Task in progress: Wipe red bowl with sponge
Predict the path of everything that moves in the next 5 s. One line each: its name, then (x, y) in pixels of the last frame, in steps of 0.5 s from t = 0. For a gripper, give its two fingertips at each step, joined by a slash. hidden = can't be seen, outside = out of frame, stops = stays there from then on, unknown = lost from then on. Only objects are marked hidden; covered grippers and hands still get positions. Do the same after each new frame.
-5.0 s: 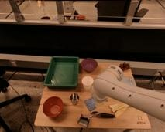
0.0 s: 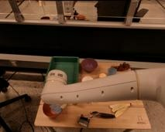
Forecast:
red bowl: (53, 107) (53, 107) (54, 107) (54, 107) (54, 106) (55, 106) (55, 106) (56, 106) stops
robot's right gripper: (58, 102)/(57, 101) (58, 102)/(57, 101) (56, 101)/(55, 100) (56, 100)/(55, 100) (55, 102)/(54, 101) (54, 102)/(53, 101) (54, 103)/(53, 102) (54, 103)/(53, 103) (55, 104)/(55, 103) (57, 104)/(56, 103) (58, 103)/(57, 102)

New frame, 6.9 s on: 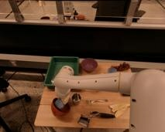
blue sponge: (60, 104) (59, 104) (58, 103) (57, 103) (55, 103) (55, 103) (54, 103) (56, 103) (57, 103) (59, 103) (59, 108)
red bowl: (61, 107) (61, 108) (61, 108) (60, 108) (59, 108) (60, 108) (61, 108) (63, 107) (66, 110) (69, 114) (69, 114)
robot's right gripper: (60, 100)/(60, 99) (60, 100)/(59, 99) (59, 100)/(58, 99) (58, 100)/(57, 99) (57, 100)/(56, 99) (56, 100)/(55, 99) (56, 100)/(55, 99) (57, 99)/(56, 98) (59, 99)/(58, 98) (61, 99)/(60, 98) (61, 103)/(60, 102)

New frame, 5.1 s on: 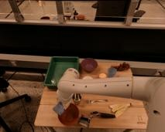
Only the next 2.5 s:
blue sponge: (59, 109) (59, 112) (58, 116) (59, 120) (63, 123) (70, 124)
robot's right gripper: (61, 104)/(60, 103) (61, 107)/(60, 107) (60, 111)/(59, 110) (60, 115)/(59, 114) (65, 118)/(64, 117) (72, 119)/(71, 118)

